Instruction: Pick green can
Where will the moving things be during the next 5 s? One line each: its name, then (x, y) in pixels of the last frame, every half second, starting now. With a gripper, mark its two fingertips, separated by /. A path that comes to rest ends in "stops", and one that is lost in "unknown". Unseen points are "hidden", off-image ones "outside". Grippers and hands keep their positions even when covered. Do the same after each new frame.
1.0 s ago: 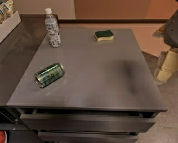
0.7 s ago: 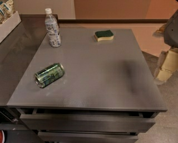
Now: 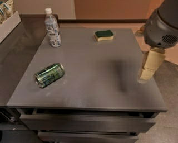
robot gripper: (142, 82)/(137, 35) (123, 81)/(116, 35) (105, 79)/(94, 36) (92, 83)/(78, 41) (80, 86)/(66, 47) (71, 89)/(55, 52) (62, 92)/(45, 57) (58, 93)/(42, 60) (58, 91)/(43, 61) (58, 86)/(46, 65) (59, 81)/(50, 69)

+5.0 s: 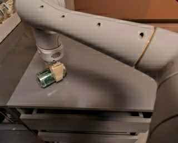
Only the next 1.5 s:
green can: (52, 76) (48, 69) (45, 63) (42, 59)
robot gripper: (59, 81)/(50, 69) (57, 75)/(46, 63) (54, 68)/(43, 56) (52, 64)/(41, 52)

